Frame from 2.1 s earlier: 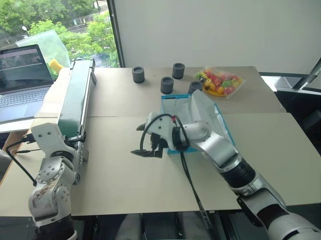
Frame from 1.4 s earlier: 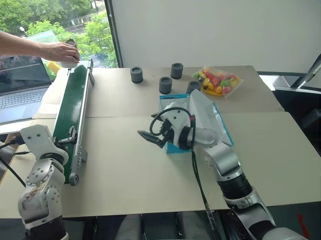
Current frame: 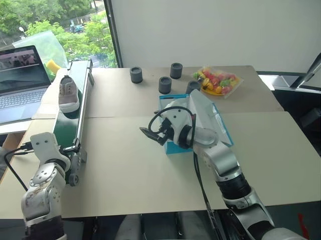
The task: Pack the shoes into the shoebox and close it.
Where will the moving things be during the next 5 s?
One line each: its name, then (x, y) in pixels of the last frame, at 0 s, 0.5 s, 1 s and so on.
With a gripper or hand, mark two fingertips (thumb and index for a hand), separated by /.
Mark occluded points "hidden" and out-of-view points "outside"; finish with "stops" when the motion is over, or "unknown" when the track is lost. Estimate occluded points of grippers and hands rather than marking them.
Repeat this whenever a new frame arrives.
grey shoe with white sole: (69, 94) (65, 105) (62, 113) (59, 122) (59, 126) (46, 137) (47, 146) (57, 148) (56, 149) (58, 149) (60, 149)
left gripper: (50, 141)/(77, 139) (48, 141)/(74, 139) (48, 141)/(74, 139) (48, 141)/(74, 140) (62, 140)/(90, 140) (63, 143)/(91, 140) (11, 155)/(30, 157) (20, 157)/(44, 155) (36, 140)/(56, 128) (44, 147)/(60, 140) (52, 150)/(65, 144)
right gripper: (139, 128)/(154, 112) (140, 127)/(155, 111) (141, 125)/(156, 110) (141, 124)/(156, 109) (141, 124)/(156, 109) (141, 124)/(156, 109) (143, 127)/(159, 112) (142, 125)/(157, 111) (142, 125)/(157, 111) (144, 122)/(160, 108) (146, 119)/(162, 106)

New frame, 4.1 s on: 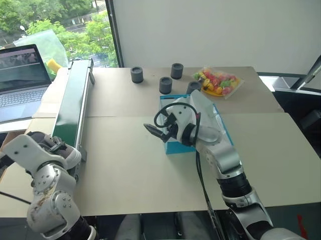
grey shoe with white sole: (55, 149) (58, 149) (61, 149) (68, 140) (78, 118) (119, 108) (140, 105) (142, 103) (144, 97) (148, 91) (165, 103)
left gripper: (39, 145)/(56, 137) (46, 148)/(61, 141) (53, 151)/(66, 145) (61, 142)/(73, 139) (68, 115)/(77, 113) (108, 105)/(116, 104) (130, 102)/(138, 99) (131, 100)/(139, 97) (130, 99)/(142, 98) (134, 114)/(148, 119) (141, 134)/(152, 149)
right gripper: (143, 125)/(159, 110) (145, 121)/(161, 108) (146, 118)/(163, 105) (147, 114)/(163, 103) (147, 109)/(162, 99) (137, 105)/(146, 104) (142, 99)/(148, 100) (146, 95)/(150, 98) (149, 92)/(153, 95) (153, 85)/(157, 86) (168, 95)/(172, 91)

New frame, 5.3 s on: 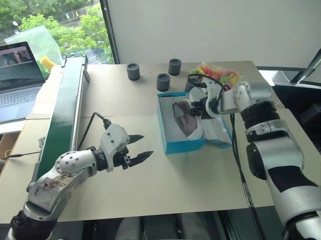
grey shoe with white sole: (188, 119) (189, 121) (182, 125) stops
grey shoe with white sole: hidden hidden hidden hidden hidden (28, 55) (74, 67) (70, 80) (67, 93) (64, 109) (62, 119)
left gripper: (144, 136)/(154, 151) (145, 136)/(154, 152) (143, 135)/(153, 150) (58, 118)/(82, 115) (48, 127)/(74, 124) (37, 133)/(63, 129) (42, 133)/(69, 130) (49, 138)/(75, 135) (49, 142)/(75, 140) (43, 145)/(70, 143) (43, 145)/(70, 143)
right gripper: (189, 111)/(191, 106) (187, 116)/(190, 111) (173, 93)/(178, 89) (134, 113)/(147, 98) (132, 131)/(144, 114) (131, 145)/(143, 127) (129, 139)/(142, 122) (131, 134)/(145, 118) (131, 131)/(146, 116) (133, 130)/(148, 115) (133, 130)/(148, 115)
human hand: outside outside outside outside outside (24, 57)/(34, 55) (69, 65)/(78, 68) outside outside outside outside

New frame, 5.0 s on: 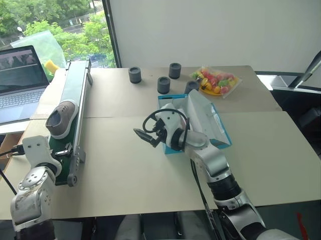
grey shoe with white sole: (182, 125) hidden hidden hidden (182, 125) (182, 125) (181, 124) (179, 124) (185, 125) (187, 127) (188, 127)
grey shoe with white sole: (62, 119) (66, 119) (70, 119) (97, 104) (154, 111) (158, 106) (163, 96) (191, 54) (175, 121) (170, 130) (172, 130)
left gripper: (43, 145)/(70, 143) (51, 140)/(73, 139) (63, 133)/(77, 133) (93, 115)/(101, 117) (146, 125)/(156, 127) (148, 119)/(160, 123) (146, 120)/(159, 126) (139, 127)/(156, 141) (144, 132)/(157, 151) (145, 134)/(160, 152) (146, 134)/(160, 152)
right gripper: (133, 130)/(148, 115) (133, 124)/(148, 112) (132, 118)/(148, 109) (134, 106)/(145, 105) (150, 101)/(158, 109) (157, 103)/(161, 108) (163, 95)/(166, 99) (189, 56)/(193, 52) (171, 119)/(175, 116) (166, 127)/(170, 122) (172, 125)/(180, 118)

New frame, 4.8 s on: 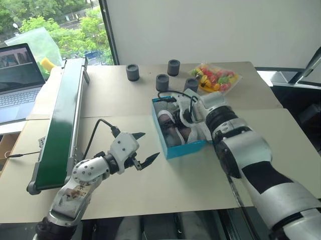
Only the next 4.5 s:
grey shoe with white sole: (187, 127) (189, 127) (188, 127) (186, 124) (186, 120) (186, 117) (181, 110) hidden hidden hidden
grey shoe with white sole: (171, 130) (174, 130) (174, 130) (172, 127) (172, 124) (173, 121) (167, 114) (161, 122) hidden hidden
blue shoebox with hinged lid: (189, 125) (191, 125) (190, 125) (187, 123) (187, 119) (186, 115) (180, 104) (170, 116) (169, 120) (169, 122)
left gripper: (146, 134)/(160, 152) (146, 134)/(161, 152) (148, 134)/(162, 152) (148, 134)/(162, 153) (144, 133)/(158, 151) (145, 132)/(159, 150) (145, 131)/(159, 150) (140, 131)/(155, 148) (128, 129)/(145, 144) (122, 130)/(141, 143)
right gripper: (164, 125)/(172, 116) (185, 126)/(192, 121) (198, 137)/(205, 132) (199, 146)/(206, 140) (199, 142)/(206, 131) (205, 134)/(209, 122) (203, 102)/(206, 96) (183, 93)/(189, 93) (161, 109)/(169, 114) (148, 119)/(157, 127)

